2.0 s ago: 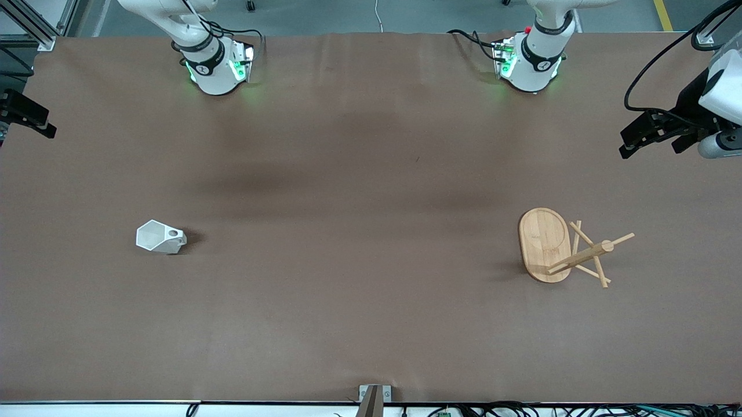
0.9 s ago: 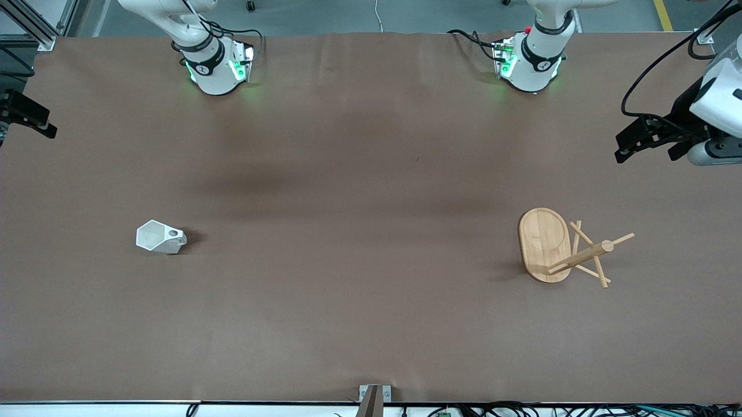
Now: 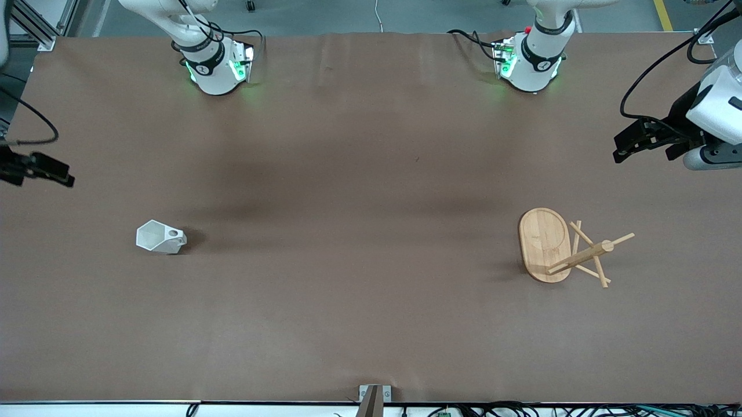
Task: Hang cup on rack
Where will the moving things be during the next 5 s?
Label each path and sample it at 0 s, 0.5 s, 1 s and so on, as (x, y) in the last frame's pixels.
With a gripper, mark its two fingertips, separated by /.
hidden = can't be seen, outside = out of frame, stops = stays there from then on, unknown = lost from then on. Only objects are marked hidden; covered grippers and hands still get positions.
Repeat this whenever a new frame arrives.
white faceted cup: (160, 237) (160, 237) (160, 237) (160, 237) (161, 237) (157, 235) (166, 224) (212, 204) (279, 180) (339, 152) (366, 137)
robot's left gripper: (617, 159)/(666, 156) (619, 157)/(667, 154) (619, 157)/(667, 154) (621, 157)/(669, 154) (616, 158)/(664, 155) (616, 158)/(664, 155) (612, 161)/(660, 160) (576, 152)/(626, 164) (529, 126)/(570, 160) (465, 93)/(491, 135) (420, 87)/(438, 128)
robot's right gripper: (23, 181)/(70, 182) (65, 214)/(104, 212) (106, 226)/(138, 223) (118, 235)/(146, 231) (135, 237)/(150, 235) (140, 237)/(141, 236) (134, 225)/(135, 225) (190, 211)/(191, 210) (257, 192)/(258, 191) (330, 155)/(331, 154) (356, 141)/(356, 140)

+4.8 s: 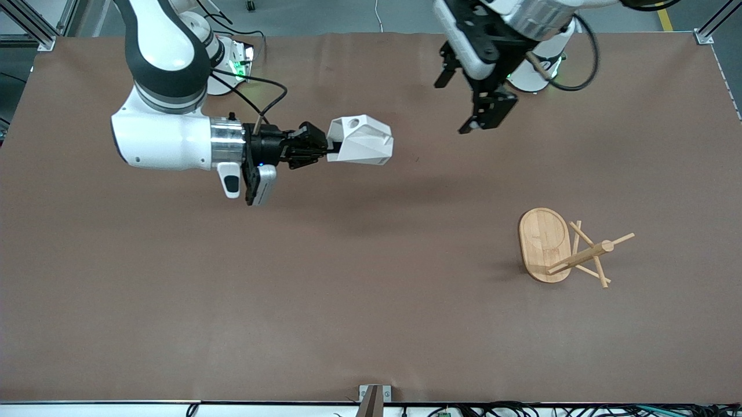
white faceted cup: (361, 140) (372, 134) (382, 127) (388, 120) (391, 116) (407, 131) (452, 169) (488, 196) (510, 203) (532, 211) (543, 216)
robot's left gripper: (441, 88)/(464, 131) (411, 91)/(427, 131) (403, 95)/(418, 134) (398, 100)/(411, 139) (395, 106)/(406, 138) (404, 115)/(416, 146) (462, 155)/(484, 184) (488, 178)/(513, 199) (523, 188)/(548, 203) (534, 191)/(559, 204) (532, 198)/(555, 210)
robot's right gripper: (343, 149)/(344, 148) (358, 142)/(359, 141) (366, 137)/(366, 136) (374, 129)/(374, 128) (377, 126)/(378, 125) (375, 131)/(381, 121) (314, 175)/(333, 154) (187, 204)/(215, 188) (89, 201)/(126, 191) (50, 171)/(97, 168) (47, 160)/(95, 159)

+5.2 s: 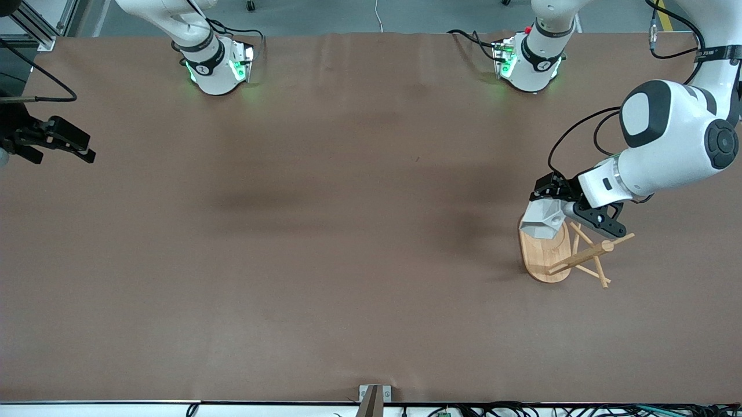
white faceted cup: (544, 217) (551, 221) (552, 226) (562, 235) (565, 237) (569, 238) (572, 243) (569, 249) stops
robot's left gripper: (533, 198)/(556, 211) (540, 201)/(565, 214) (543, 206)/(567, 219) (553, 215)/(576, 229) (555, 217)/(579, 231) (561, 217)/(584, 232) (564, 218)/(589, 233) (566, 217)/(597, 236) (579, 212)/(613, 229) (594, 206)/(635, 214) (605, 207)/(655, 210)

